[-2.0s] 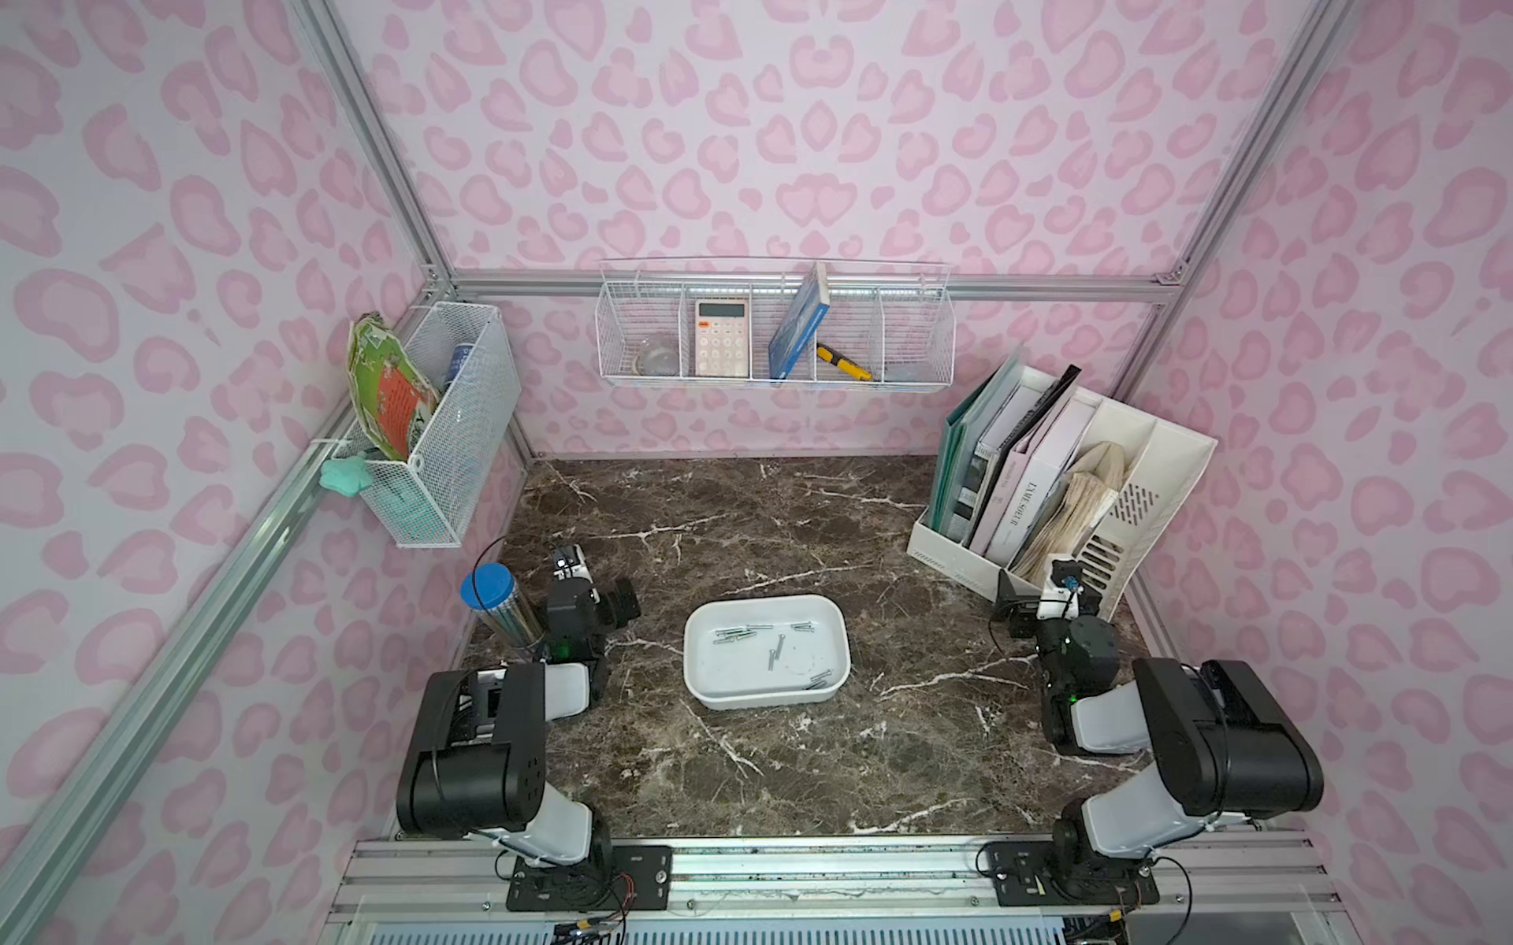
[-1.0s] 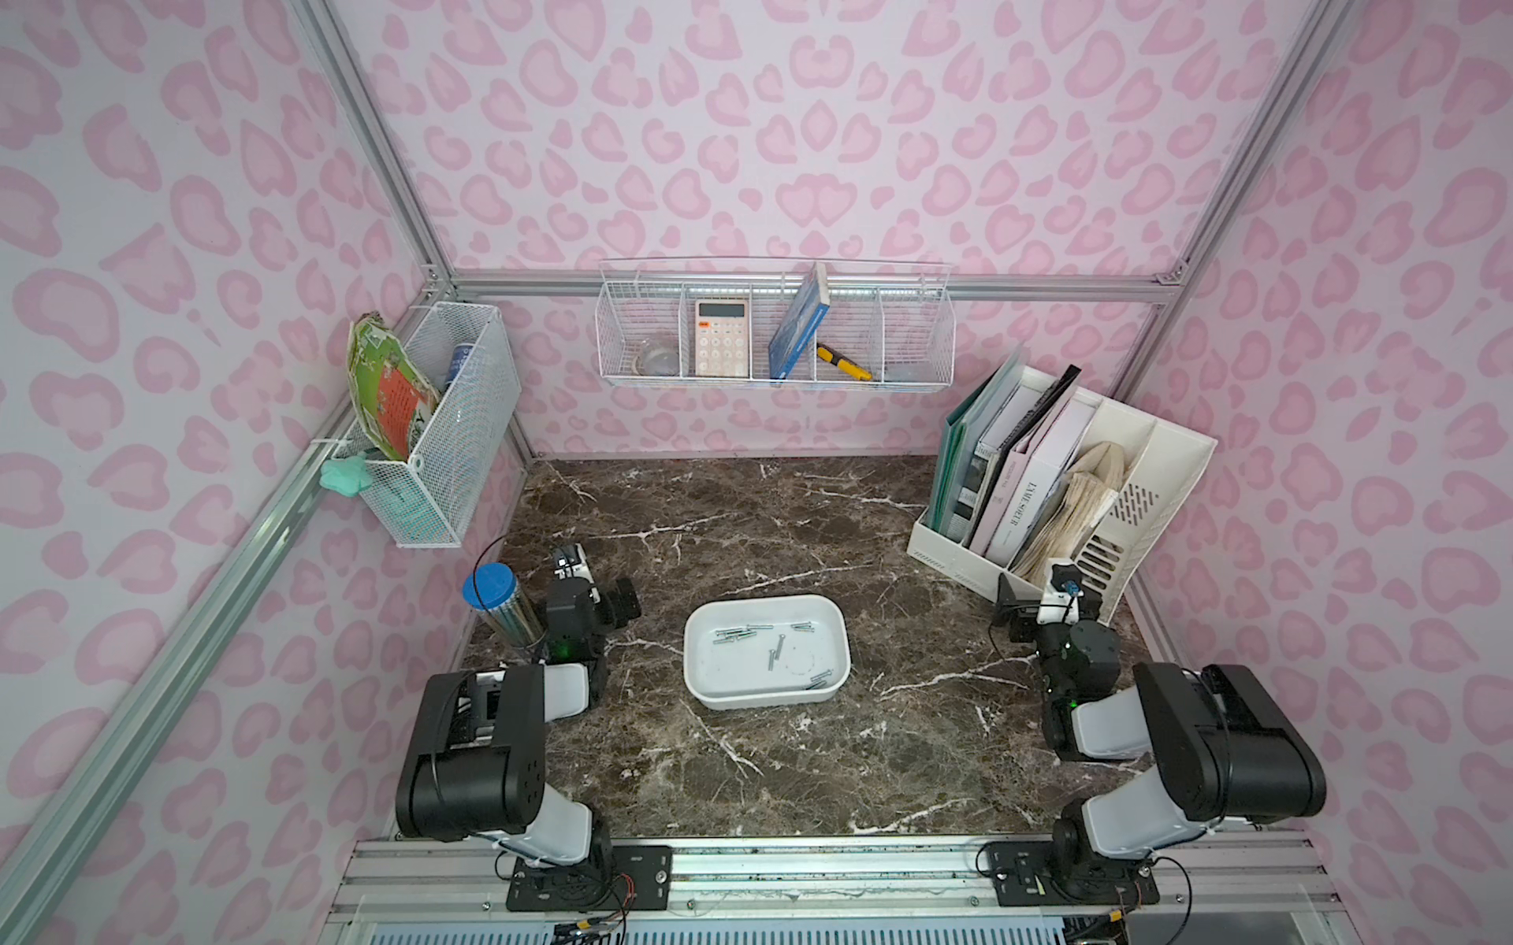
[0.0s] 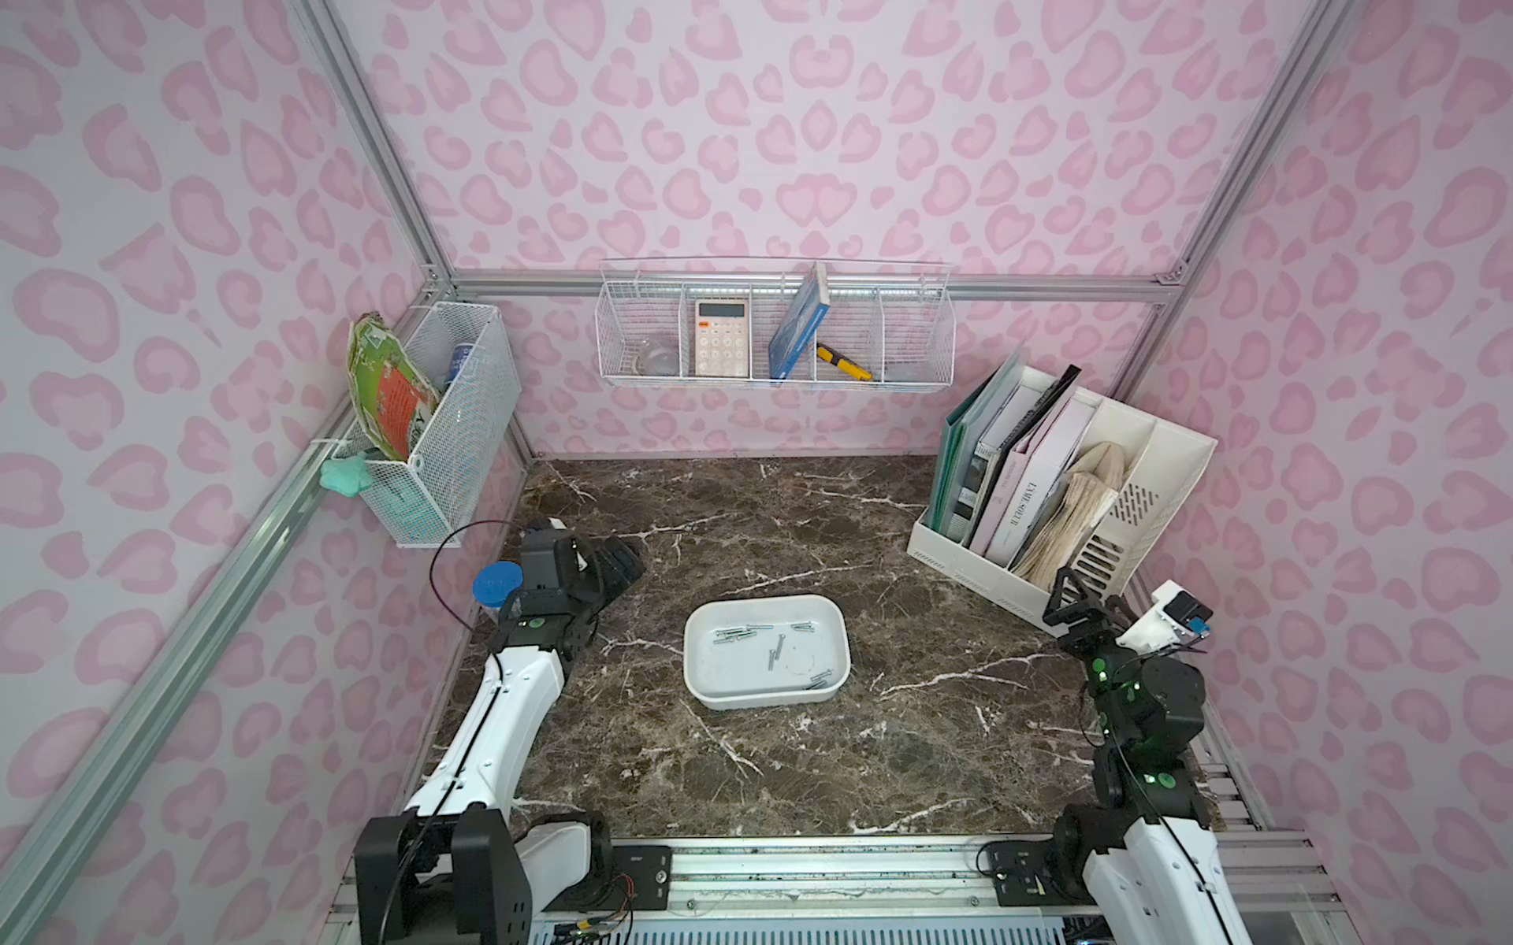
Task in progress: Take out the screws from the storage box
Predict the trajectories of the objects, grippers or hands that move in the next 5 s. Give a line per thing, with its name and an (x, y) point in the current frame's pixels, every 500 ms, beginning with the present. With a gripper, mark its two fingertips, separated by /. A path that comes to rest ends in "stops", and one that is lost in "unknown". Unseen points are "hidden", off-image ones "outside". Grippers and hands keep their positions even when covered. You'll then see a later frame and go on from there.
robot's left gripper: (596, 581)/(636, 547) (662, 605)/(706, 581) (651, 660)/(695, 631) (655, 674)/(697, 642) (659, 670)/(700, 638) (665, 673)/(704, 643) stops
robot's right gripper: (1062, 569)/(1107, 596) (931, 570)/(978, 560) (778, 598)/(800, 577) (772, 619)/(791, 606) (770, 623)/(794, 612) (766, 626)/(778, 622) (774, 627)/(780, 625) (771, 629)/(780, 626) (779, 623)/(781, 623) (773, 624)/(778, 623) (788, 621)/(795, 619)

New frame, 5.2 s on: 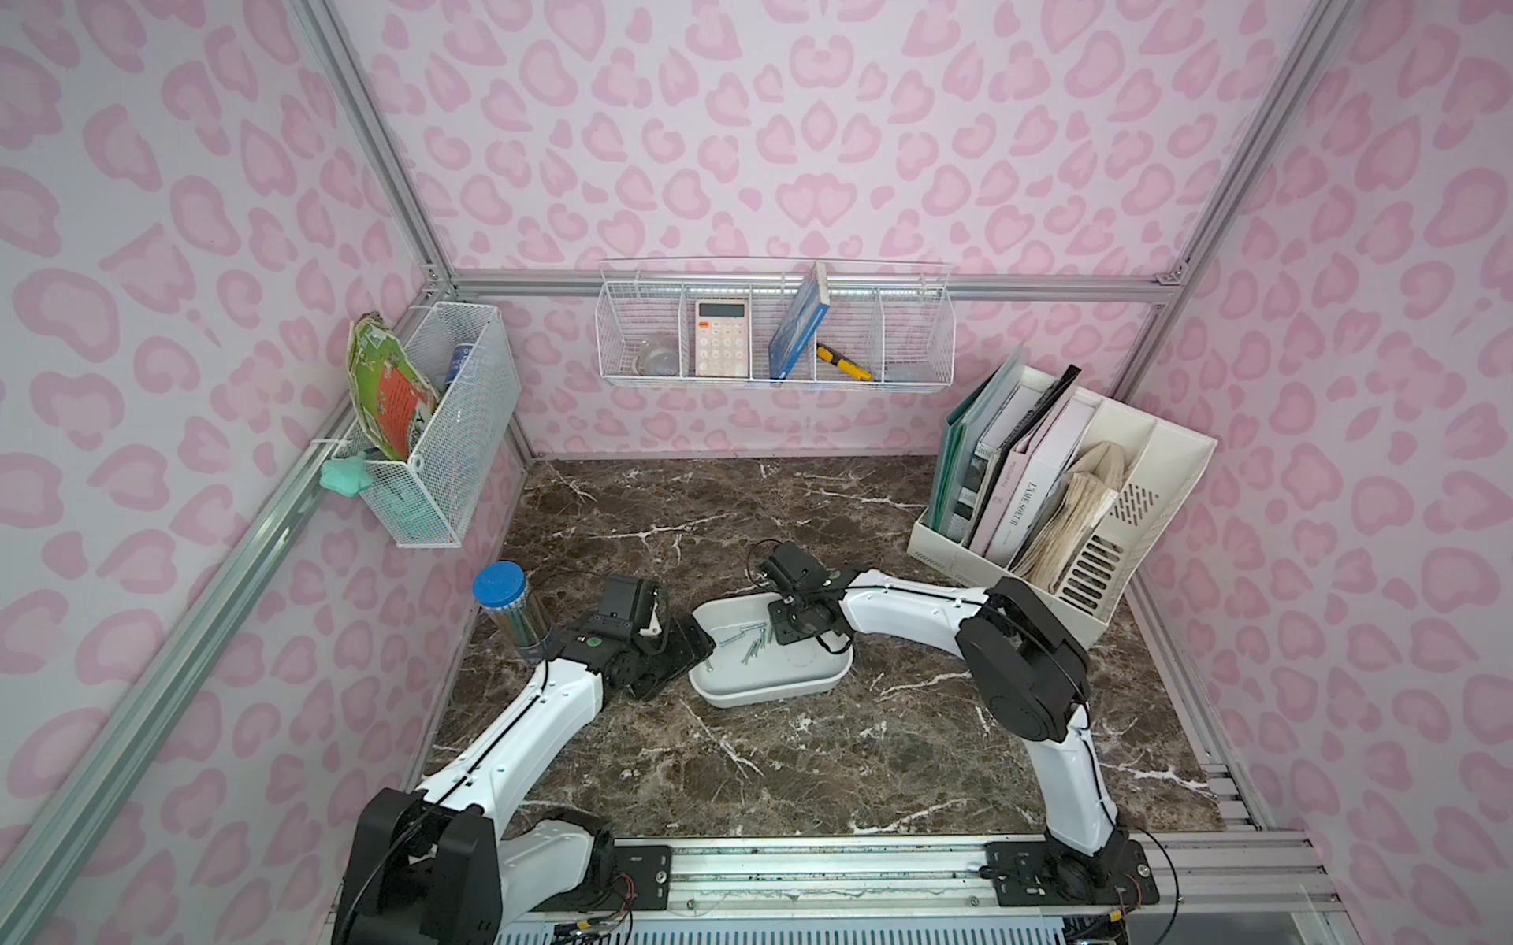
robot's left gripper: (676, 672)/(714, 643) (677, 674)/(715, 646) (677, 675)/(715, 646) (673, 676)/(713, 647) (671, 674)/(711, 646) (668, 674)/(709, 645) (656, 676)/(699, 648) (650, 685)/(694, 656) stops
robot's right gripper: (788, 623)/(793, 621) (784, 624)/(786, 623) (781, 618)/(783, 617) (833, 599)/(835, 599) (890, 624)/(892, 624) (881, 629)/(894, 628) (829, 585)/(847, 584) (767, 622)/(780, 620) (764, 629)/(775, 627) (770, 624)/(778, 622) (777, 626)/(782, 625)

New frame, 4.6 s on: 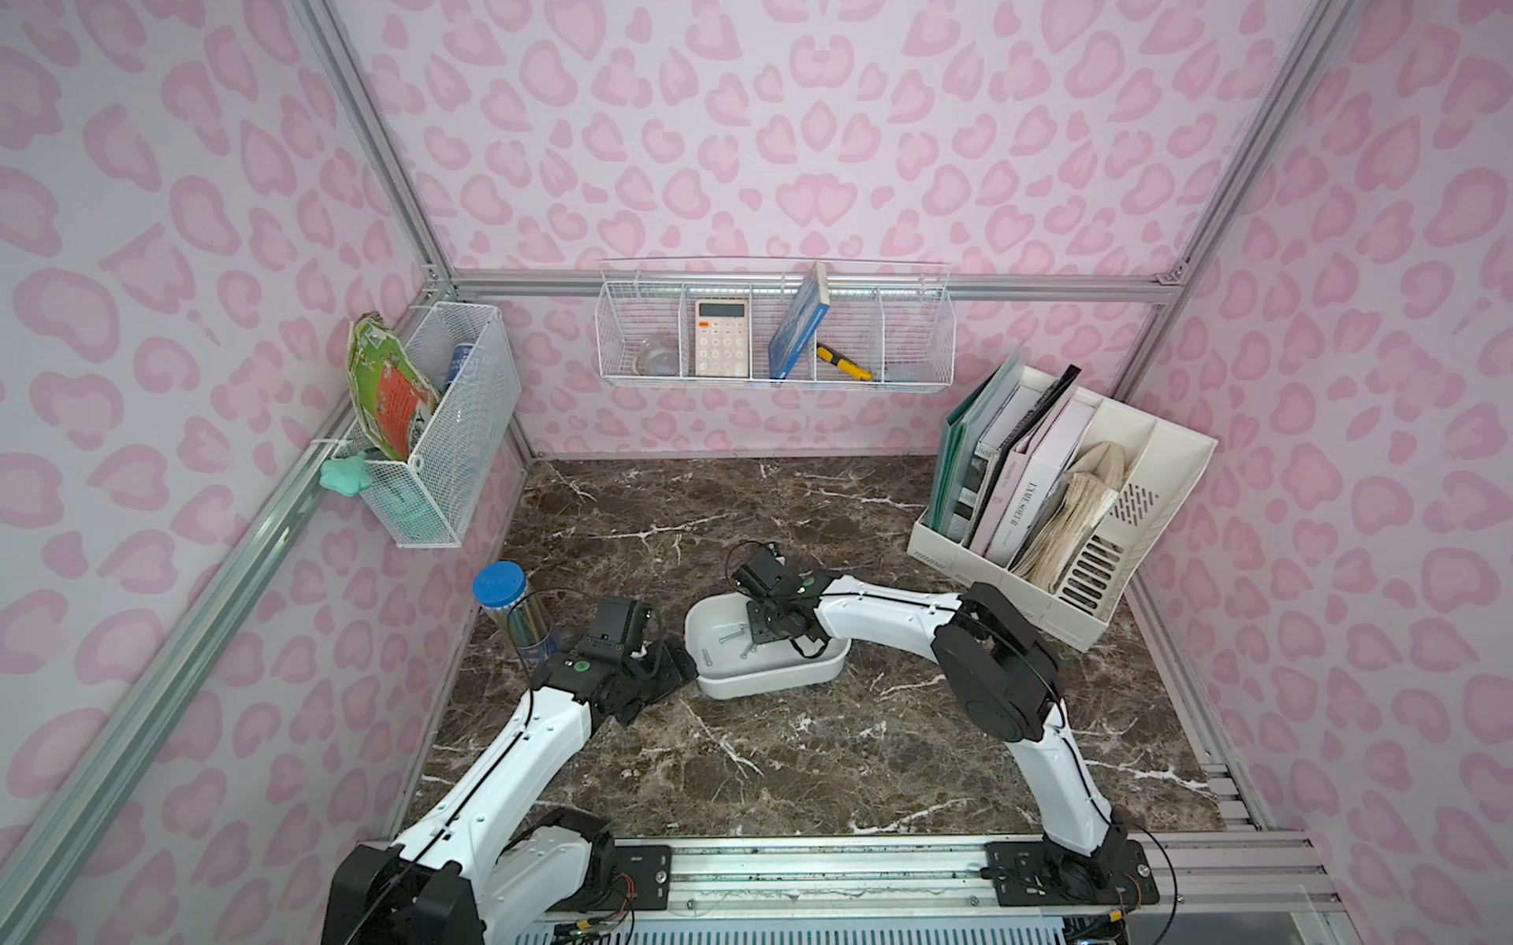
small silver screw: (749, 647) hidden hidden hidden hidden hidden (868, 657) stops
robot's right gripper: (772, 622)/(776, 621) (777, 623)/(781, 622) (802, 594)/(805, 594) (876, 614)/(880, 614) (872, 637)/(875, 636) (866, 629)/(877, 629) (794, 605)/(811, 602) (751, 626)/(767, 622) (758, 630)/(768, 628) (769, 629)/(772, 628) (782, 611)/(784, 610)

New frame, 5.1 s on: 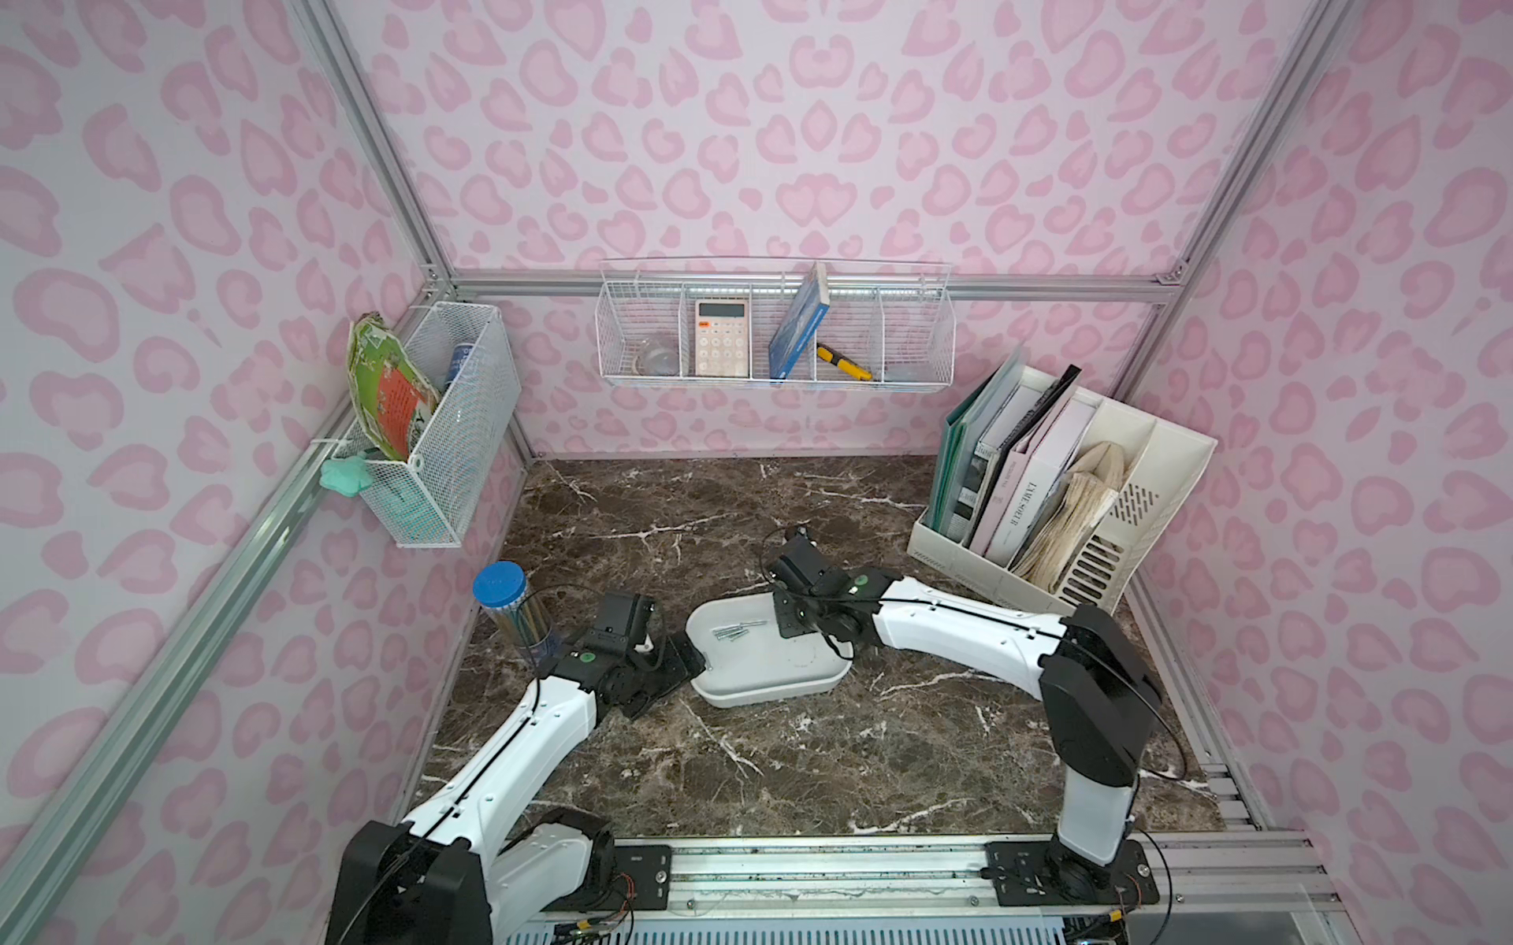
robot's right gripper: (794, 604)/(797, 604) (881, 625)/(884, 625) (883, 642)/(887, 642) (874, 632)/(884, 631) (812, 611)/(823, 608) (801, 632)/(815, 623) (801, 638)/(814, 628) (792, 634)/(795, 633) stops

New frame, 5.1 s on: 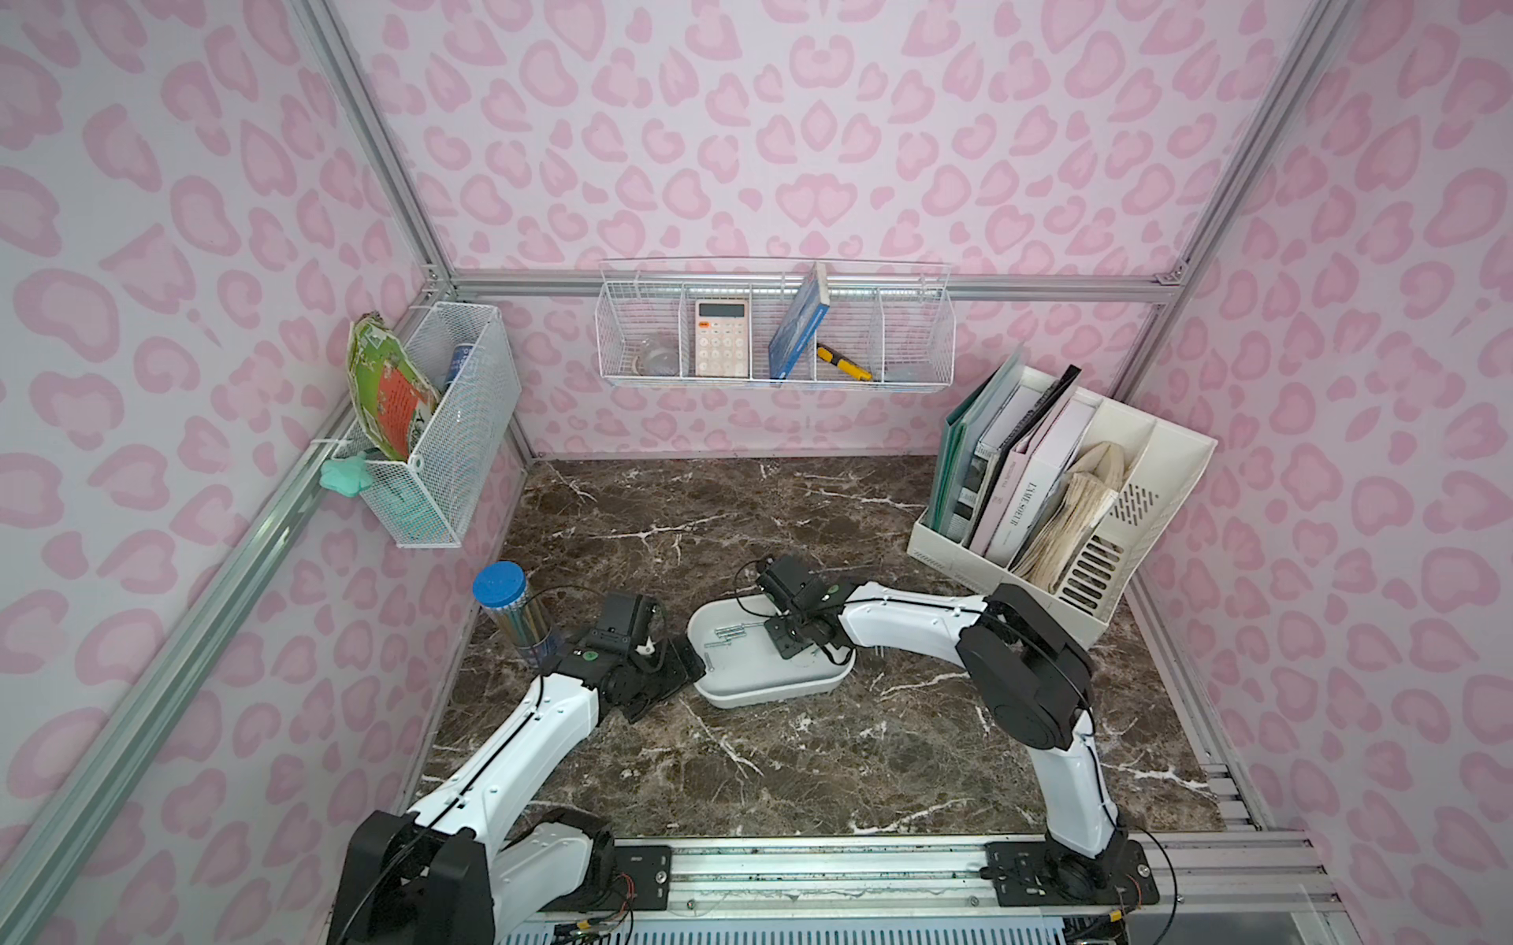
robot's right gripper: (789, 631)/(793, 629) (789, 637)/(792, 635) (824, 613)/(828, 612) (879, 639)/(883, 638) (885, 646)/(889, 646) (873, 627)/(886, 625) (786, 634)/(803, 625) (740, 641)/(763, 623) (727, 642)/(749, 620) (727, 640)/(734, 632) (749, 636)/(751, 634)

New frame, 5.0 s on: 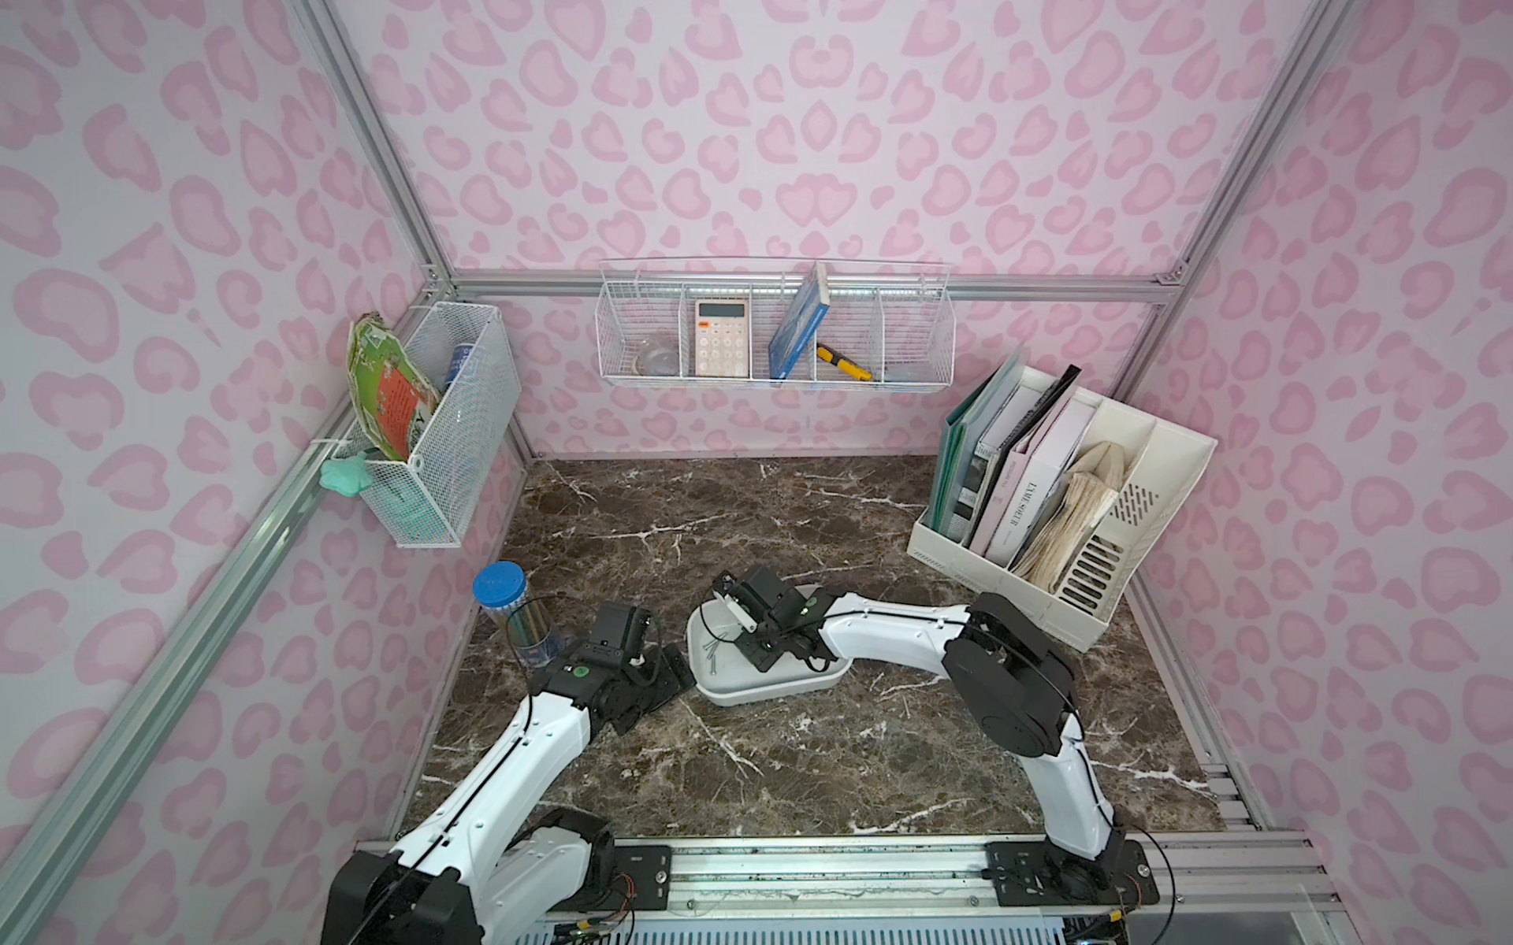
robot's right gripper: (751, 636)/(753, 634) (767, 632)/(769, 631) (807, 624)/(810, 623) (880, 644)/(883, 644) (880, 679)/(883, 679) (872, 680)/(886, 679) (854, 628)/(874, 625) (753, 627)/(773, 619) (738, 637)/(751, 631) (753, 631)/(759, 628) (752, 630)/(763, 625)

